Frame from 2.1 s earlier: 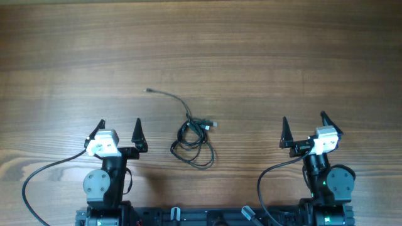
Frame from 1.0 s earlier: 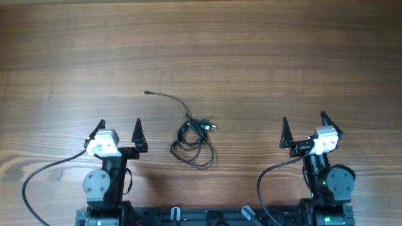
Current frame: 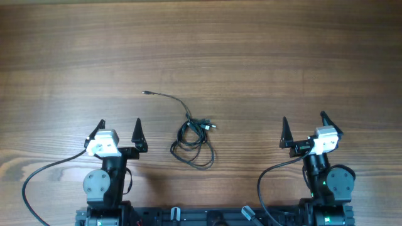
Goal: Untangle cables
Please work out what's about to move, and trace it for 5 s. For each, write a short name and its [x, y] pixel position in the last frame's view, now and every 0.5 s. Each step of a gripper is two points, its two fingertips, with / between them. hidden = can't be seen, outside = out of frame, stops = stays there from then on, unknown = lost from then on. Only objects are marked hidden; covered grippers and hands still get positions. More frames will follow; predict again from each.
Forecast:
black cable: [191, 132] [191, 132] [191, 132] [191, 132] [191, 132] [191, 132] [191, 132] [192, 129] [194, 120] [196, 111] [197, 105]
black cable: [193, 143] [193, 143] [193, 143] [193, 143] [193, 143] [193, 143] [193, 143] [193, 140] [191, 133] [190, 125] [189, 121]
black cable: [193, 137] [193, 137] [193, 137] [193, 137] [193, 137] [193, 137] [193, 137] [193, 134] [193, 127] [192, 119] [192, 115]
robot's left gripper: [105, 120]/[138, 119] [108, 119]/[141, 119] [112, 119]/[142, 119] [124, 120]/[148, 119] [129, 122]/[150, 116] [145, 115]/[160, 105] [175, 135]/[185, 120] [183, 148]/[190, 135] [196, 111]/[196, 111] [189, 112]/[205, 110] [153, 130]/[178, 117]

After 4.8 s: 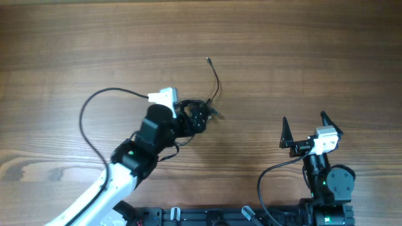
black cable: [197, 105] [197, 105] [197, 105] [197, 105] [197, 104] [198, 103] [203, 102] [209, 102] [209, 101] [209, 101] [229, 102]
black cable: [189, 121] [189, 121] [189, 120] [187, 118] [187, 117] [188, 115] [192, 111] [196, 109] [197, 108] [197, 108] [201, 107]
black cable: [192, 115] [192, 115] [191, 114] [191, 113] [191, 112] [192, 111] [196, 108] [200, 106] [200, 105] [200, 105] [219, 107]
robot's left gripper: [182, 112]/[207, 108] [159, 137]/[174, 125] [174, 146]/[177, 143] [172, 115]/[172, 114] [176, 111]/[176, 111] [181, 108]/[181, 108] [185, 111]/[185, 111] [197, 111]/[197, 111] [199, 108]/[199, 108] [196, 106]/[196, 106] [155, 89]/[155, 89]
robot's right gripper: [285, 118]/[320, 112] [285, 118]/[320, 112] [285, 118]/[320, 112] [285, 118]/[320, 112] [260, 136]/[280, 121] [266, 116]/[285, 107] [243, 101]/[246, 101] [211, 103]/[225, 110] [205, 102]/[213, 111] [207, 99]/[207, 99] [234, 95]/[234, 96]

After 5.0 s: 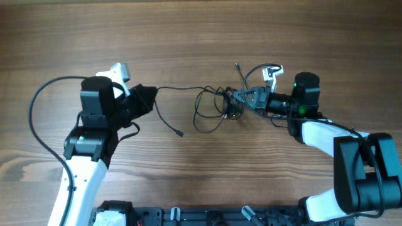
black cable: [229, 102] [227, 107] [215, 108] [220, 102] [220, 102] [219, 99] [216, 86] [231, 96] [227, 97] [220, 100] [223, 104]
black cable: [201, 107] [200, 121] [197, 127] [199, 124] [199, 124] [198, 121] [199, 99] [212, 104] [204, 105] [198, 107] [201, 109]
black cable: [219, 107] [219, 113] [206, 115] [212, 112] [212, 112] [210, 108] [211, 89] [223, 98] [215, 99] [208, 100] [212, 103]
robot's left gripper: [155, 89]/[155, 89] [159, 119]/[181, 103] [183, 113]/[203, 103] [190, 110]/[208, 100] [205, 106]/[219, 99] [218, 106]/[218, 106] [218, 87]/[218, 87] [234, 98]/[235, 98] [211, 90]/[211, 90] [216, 97]/[216, 97] [226, 106]/[226, 106]
robot's right gripper: [234, 95]/[234, 96] [232, 101]/[232, 101] [215, 102]/[216, 103] [250, 79]/[259, 91] [261, 86]/[274, 94] [263, 92]/[276, 98] [249, 103]/[264, 108] [238, 103]/[257, 117] [229, 102]/[249, 109] [234, 101]/[246, 95] [234, 112]/[243, 106]

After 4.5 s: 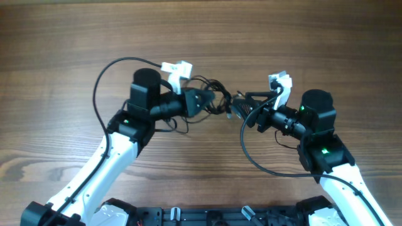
black cable: [220, 100] [223, 104] [227, 107] [231, 105] [229, 97] [231, 97] [247, 99] [251, 99] [243, 101] [235, 103] [231, 102]
black cable: [198, 107] [201, 109] [203, 112] [208, 110] [206, 107] [207, 106] [227, 107] [235, 111] [224, 112] [214, 114] [210, 117]
black cable: [208, 100] [212, 103] [215, 106] [221, 104] [217, 100] [217, 100] [234, 102] [234, 105] [220, 105] [206, 106] [200, 104]
robot's left gripper: [216, 97]/[216, 97] [226, 106]/[226, 106] [227, 107]/[227, 107] [222, 102]/[222, 102] [208, 95]/[208, 95] [220, 100]/[220, 100] [234, 104]/[234, 104] [222, 101]/[222, 101] [177, 87]/[177, 87] [141, 72]/[142, 72] [177, 78]/[177, 78]
robot's right gripper: [234, 101]/[246, 95] [234, 112]/[243, 106] [234, 110]/[238, 107] [245, 105]/[246, 105] [275, 115]/[277, 116] [252, 100]/[270, 96] [251, 97]/[276, 97] [281, 112]/[306, 129] [302, 116]/[323, 140] [293, 111]/[314, 132] [235, 97]/[250, 97]

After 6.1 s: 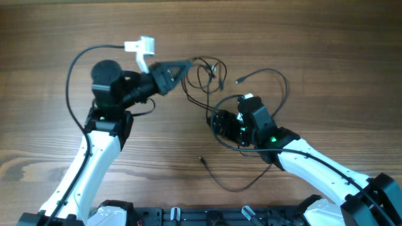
black cable: [236, 94] [222, 94] [214, 96] [214, 97] [214, 97] [214, 97] [213, 97] [210, 94] [208, 92] [206, 91] [208, 86]
black cable: [225, 129] [211, 124] [203, 125] [201, 126] [201, 126] [201, 126] [201, 125] [201, 123] stops
black cable: [209, 91] [187, 88] [168, 91] [166, 92] [166, 92] [166, 92] [167, 92] [170, 91] [172, 93] [175, 95] [179, 97]
robot's left gripper: [189, 62]/[189, 62] [151, 57]/[151, 57] [169, 82]/[177, 74] [165, 105]/[169, 99] [177, 112]/[181, 107] [180, 114]/[184, 110] [183, 112]/[183, 112] [179, 86]/[179, 86] [183, 73]/[183, 73] [193, 73]/[193, 73] [206, 81]/[207, 81]
robot's right gripper: [209, 121]/[226, 130] [208, 105]/[224, 112] [199, 108]/[218, 111] [218, 110]/[240, 118] [220, 109]/[242, 117] [220, 109]/[242, 118] [220, 109]/[242, 118] [220, 109]/[242, 118] [210, 109]/[232, 110] [208, 113]/[221, 94] [206, 98]/[206, 98]

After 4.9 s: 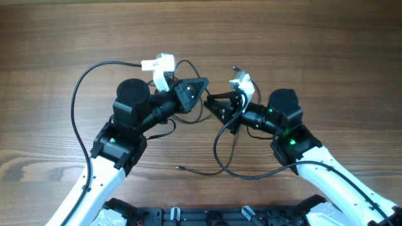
black cable: [204, 89] [236, 67] [259, 48] [271, 30] hidden [394, 70] [394, 74] stops
black cable: [201, 124] [224, 119] [238, 116] [239, 118] [233, 129] [231, 129] [231, 129] [231, 129] [229, 129] [226, 130] [224, 130]
black cable: [177, 97] [194, 96] [205, 95] [208, 94] [199, 104] [197, 104] [196, 104] [195, 104] [190, 106] [184, 108] [179, 110]
robot's left gripper: [207, 80]/[207, 80] [191, 102]/[195, 100] [194, 109]/[201, 105] [193, 108]/[193, 108] [164, 108]/[164, 108] [164, 108]/[164, 107] [162, 108]/[165, 105] [161, 108]/[166, 101] [153, 110]/[170, 89] [146, 120]/[169, 104] [121, 130]/[149, 116]
robot's right gripper: [205, 103]/[208, 98] [259, 63]/[259, 62] [277, 43]/[277, 42] outside outside outside outside outside [259, 74]/[282, 83] [203, 102]/[233, 106] [198, 103]/[229, 106]

